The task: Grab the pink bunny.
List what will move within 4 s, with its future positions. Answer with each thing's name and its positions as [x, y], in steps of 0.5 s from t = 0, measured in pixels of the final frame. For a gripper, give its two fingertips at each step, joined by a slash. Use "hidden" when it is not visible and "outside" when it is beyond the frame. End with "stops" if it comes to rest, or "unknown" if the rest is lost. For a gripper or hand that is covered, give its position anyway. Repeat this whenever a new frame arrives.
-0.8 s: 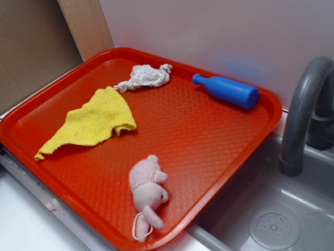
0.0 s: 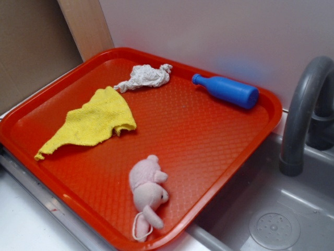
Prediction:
pink plush bunny: [148, 195] [148, 195] [148, 195] [148, 195] [150, 196] [163, 203] [157, 169] [145, 125] [97, 59]
robot's right gripper: outside [53, 3]/[44, 38] [128, 41]/[97, 73] [158, 110]/[113, 126] [179, 159]/[133, 163] [195, 184]/[149, 185] [188, 183]/[161, 185] [140, 113]/[128, 118] [72, 44]/[64, 49]

